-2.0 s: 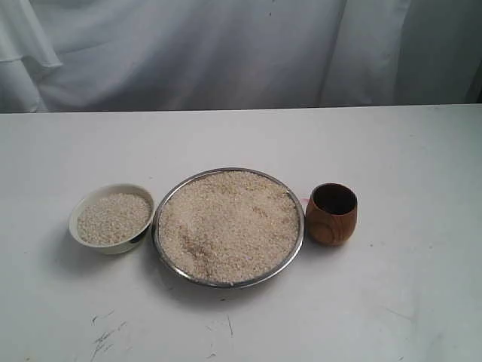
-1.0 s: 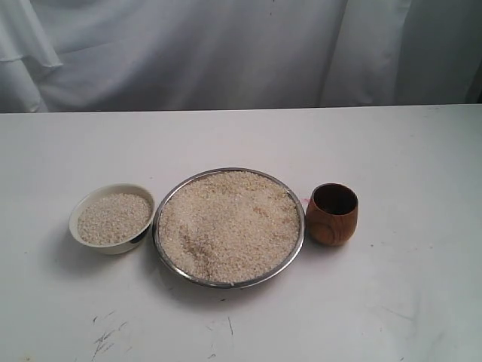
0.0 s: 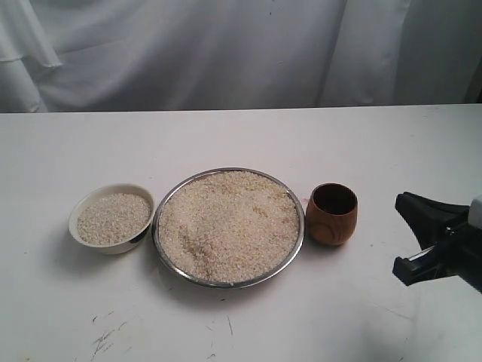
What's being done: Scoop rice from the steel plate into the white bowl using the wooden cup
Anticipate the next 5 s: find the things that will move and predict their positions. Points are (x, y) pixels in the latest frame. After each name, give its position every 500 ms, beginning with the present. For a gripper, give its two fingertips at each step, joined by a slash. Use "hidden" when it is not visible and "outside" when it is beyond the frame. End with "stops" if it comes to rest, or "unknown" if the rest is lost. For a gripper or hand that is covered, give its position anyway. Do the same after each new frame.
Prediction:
wooden cup: (331, 214) (331, 214) (331, 214) (331, 214) (331, 214) (331, 213) (332, 208) (334, 182) (325, 129) (277, 149) (252, 173)
robot's right gripper: (405, 197)/(405, 197) (367, 221)/(394, 205) (332, 242)/(380, 202) (325, 247)/(366, 209) (313, 243)/(348, 208) (315, 232)/(342, 206) (312, 232)/(337, 210) (323, 197)/(353, 174) (315, 148)/(342, 107) (280, 159)/(266, 112) (278, 180)/(245, 150)

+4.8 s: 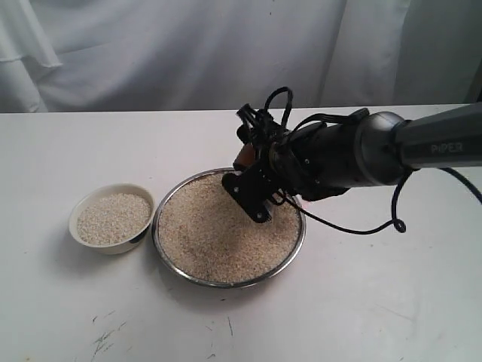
wooden cup: (255, 163) (247, 189) (249, 201) (246, 203) (243, 205) (239, 206) (231, 200) (216, 172) (170, 137) (131, 155) (127, 160)
robot's right gripper: (284, 167)/(253, 132) (272, 195)/(241, 163) (267, 221)/(239, 184) (255, 236)/(233, 196) (249, 237)/(235, 193) (250, 239)/(242, 193) (243, 235)/(239, 191) (230, 198)/(228, 154) (182, 166)/(180, 117) (139, 176)/(132, 128) (143, 171)/(126, 125)

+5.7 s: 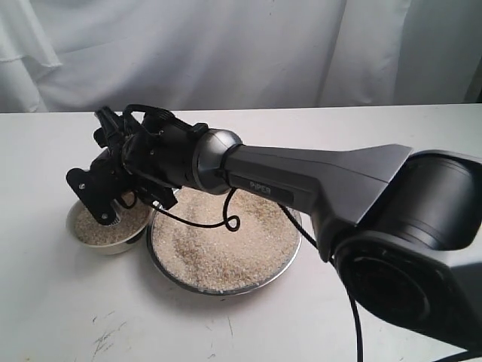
wooden cup: (120, 167) (110, 164) (107, 154) (107, 144) (102, 134) (98, 123) (98, 118) hidden (224, 131) (222, 151) (214, 165)
robot's right gripper: (142, 178)/(113, 139) (132, 165)/(94, 132) (133, 156)/(88, 128) (132, 144)/(84, 118) (128, 127)/(78, 101) (115, 117)/(61, 93) (116, 115)/(61, 91) (149, 139)/(126, 91) (269, 148)/(243, 111) (260, 159)/(229, 127) (235, 170)/(200, 144)

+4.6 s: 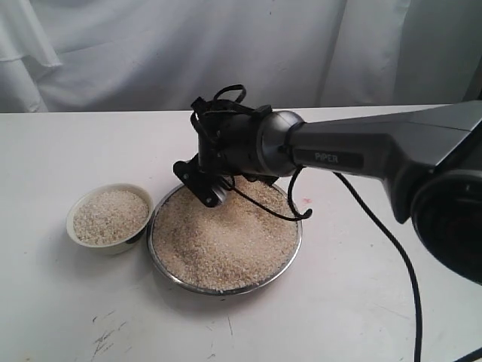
wooden cup: (222, 155) (212, 167) (211, 186) (218, 200) (223, 205) (221, 204) (219, 208) (216, 212) (214, 208) (202, 195) (175, 186)
steel plate of rice: (224, 233) (224, 233) (224, 233) (224, 233) (224, 233) (224, 233) (224, 237) (223, 242) stops
robot's right gripper: (253, 155)/(222, 124) (233, 172)/(197, 148) (236, 188)/(196, 171) (247, 213)/(209, 192) (245, 226)/(212, 198) (243, 237)/(212, 205) (236, 255)/(206, 221) (232, 251)/(204, 217) (237, 229)/(211, 193) (225, 213)/(200, 175) (189, 195)/(166, 154)

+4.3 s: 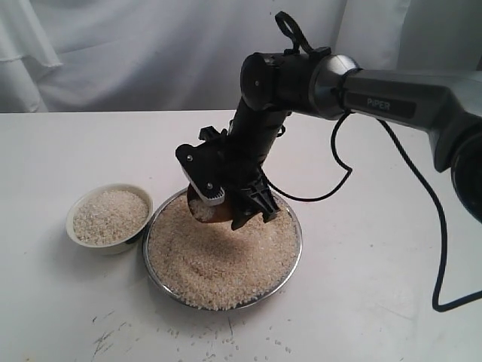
wooden cup: (213, 199) (186, 190) (158, 181) (131, 172) (126, 176) (114, 174) (107, 167) (105, 159) (103, 146) (120, 134) (170, 108)
robot's right gripper: (236, 225)/(209, 188) (203, 200)/(179, 160) (161, 190)/(140, 148) (138, 188)/(112, 148) (146, 182)/(109, 150) (138, 173)/(95, 147) (132, 169)/(85, 147) (132, 160)/(81, 141) (117, 132)/(59, 114) (138, 160)/(98, 123) (156, 107)/(178, 71)

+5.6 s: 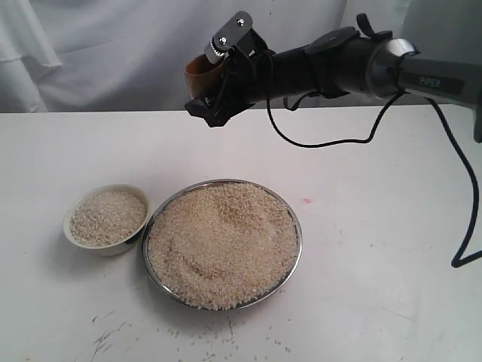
wooden cup: (207, 81) (240, 74) (267, 11) (307, 53) (334, 133) (324, 180) (324, 194) (326, 194) (325, 195) stops
robot's right gripper: (191, 108)/(216, 80) (227, 100)/(256, 73) (245, 38)/(286, 22) (284, 74)/(328, 61) (305, 145)/(345, 135) (296, 194)/(332, 179) (297, 203)/(333, 187) (304, 196)/(342, 183) (299, 199)/(336, 184) (294, 192)/(337, 174) (309, 124)/(349, 104)

